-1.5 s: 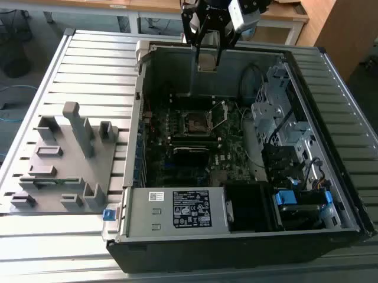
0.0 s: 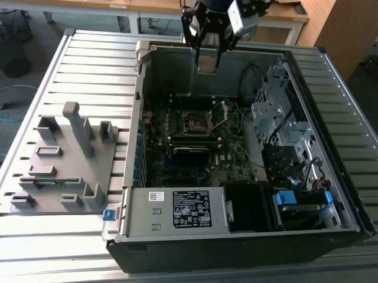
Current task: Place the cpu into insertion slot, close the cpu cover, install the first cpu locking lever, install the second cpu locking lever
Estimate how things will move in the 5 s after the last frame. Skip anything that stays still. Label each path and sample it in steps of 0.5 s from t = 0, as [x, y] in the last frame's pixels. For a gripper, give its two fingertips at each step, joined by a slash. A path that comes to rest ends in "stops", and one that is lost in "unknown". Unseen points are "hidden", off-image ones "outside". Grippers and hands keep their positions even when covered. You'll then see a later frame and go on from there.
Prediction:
square silver CPU: [207, 65] [206, 67] [206, 69] [206, 70] [206, 71] [206, 72] [206, 73] [206, 74] [206, 74] stops
black two-finger gripper: [196, 66]/[216, 67] [196, 68]/[216, 69] [196, 69]/[216, 71] [196, 71]/[216, 73] [196, 72]/[216, 74] [196, 73]/[215, 75] [196, 74]/[215, 75] [196, 74]/[215, 76] [196, 75]/[215, 77] stops

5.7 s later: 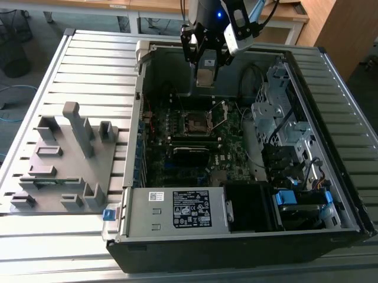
square silver CPU: [205, 78] [205, 80] [205, 81] [205, 82] [204, 83] [204, 85] [204, 86] [204, 88] [204, 89] [203, 90] [203, 93]
black two-finger gripper: [195, 79]/[214, 81] [195, 80]/[214, 82] [195, 81]/[214, 83] [195, 83]/[214, 84] [194, 84]/[214, 86] [194, 85]/[214, 87] [194, 87]/[213, 89] [194, 89]/[213, 90] [194, 90]/[213, 92] [194, 91]/[213, 93] [193, 94]/[212, 96]

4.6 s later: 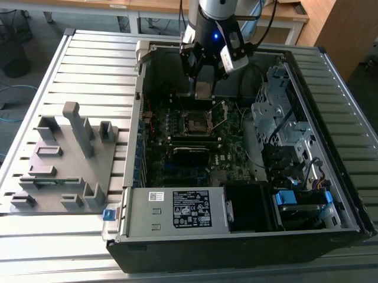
square silver CPU: [203, 91] [203, 93] [203, 93] [203, 94] [203, 95] [203, 96] [202, 98] [202, 99] stops
black two-finger gripper: [194, 91]/[213, 93] [193, 94]/[212, 96] [193, 94]/[212, 96] [193, 94]/[212, 96] [193, 96]/[211, 98] [193, 97]/[211, 99] [193, 98]/[211, 100] [193, 99]/[210, 101] stops

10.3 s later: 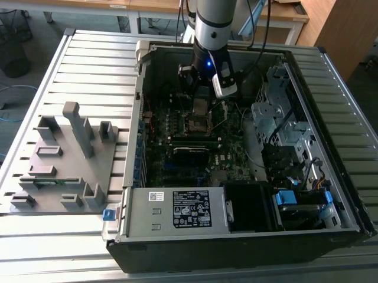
black two-finger gripper: [192, 106]/[209, 110] [192, 106]/[209, 110] [192, 106]/[209, 111] [193, 105]/[209, 112] [193, 105]/[209, 113] [194, 105]/[209, 114] [194, 105]/[208, 116] stops

